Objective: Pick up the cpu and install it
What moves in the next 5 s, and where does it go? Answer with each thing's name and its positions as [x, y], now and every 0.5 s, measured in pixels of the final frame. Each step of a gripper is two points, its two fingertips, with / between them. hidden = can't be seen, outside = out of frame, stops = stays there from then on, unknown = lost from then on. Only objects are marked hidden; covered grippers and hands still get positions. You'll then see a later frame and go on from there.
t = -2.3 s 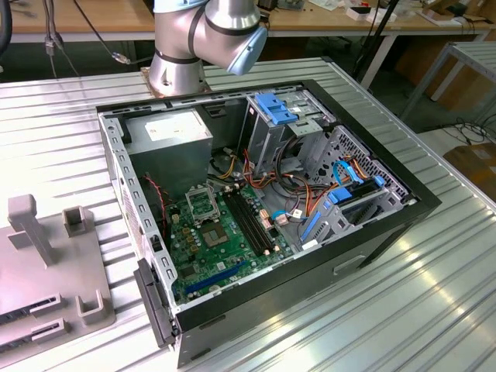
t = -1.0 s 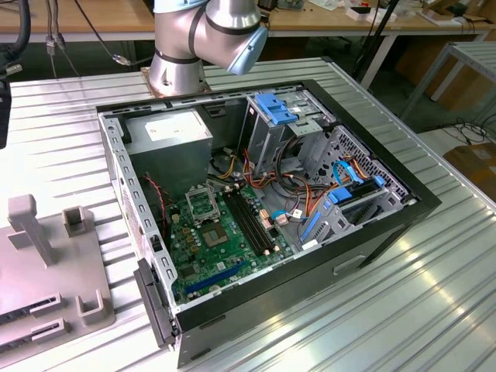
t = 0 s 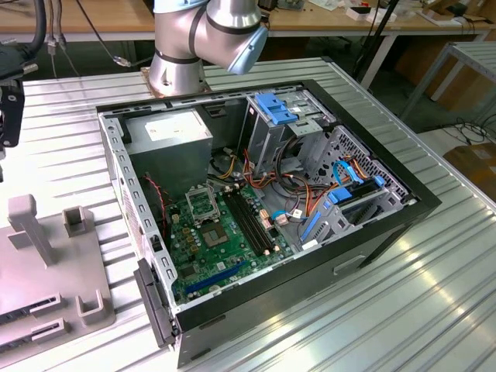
square silver CPU chip: hidden hidden hidden [0, 175] [1, 174] [3, 173] [7, 172] [13, 171] [19, 170] [25, 169] [32, 168]
gripper: outside outside [4, 174]/outside [9, 173]/outside [14, 172]/outside [21, 171]/outside [27, 170]/outside [34, 168]/outside [40, 167]/outside [46, 166]/[3, 174] [54, 165]/[11, 173]

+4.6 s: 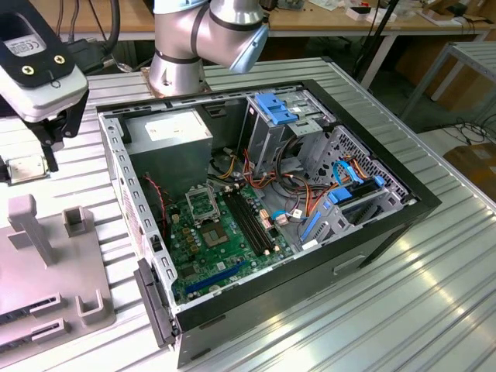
square silver CPU chip: [26, 169] [33, 168] [40, 166] [46, 165] [53, 163] [60, 162] [68, 161] [75, 159] [81, 158] [89, 157] [95, 156]
gripper: [47, 166]/[4, 174] [55, 164]/[13, 172] [61, 163]/[19, 171] [68, 162]/[27, 169] [74, 161]/[34, 168] [80, 160]/[41, 167] [88, 158]/[49, 165] [94, 157]/[55, 164] [100, 156]/[63, 163] [106, 155]/[69, 162] [112, 154]/[76, 160]

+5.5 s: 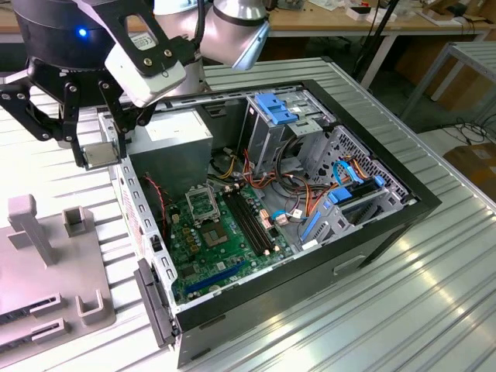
square silver CPU chip: [101, 155] [106, 154] [113, 152] [121, 151] [133, 149] [146, 146] [160, 143] [162, 143] [165, 142] [168, 142] [172, 141]
gripper: [117, 153]/[81, 160] [122, 152]/[87, 159] [128, 151]/[93, 157] [136, 149]/[101, 156] [141, 148]/[108, 155] [174, 142]/[144, 148] [175, 142]/[144, 148] [176, 142]/[146, 147] [178, 142]/[148, 147] [181, 141]/[151, 146] [185, 140]/[155, 146]

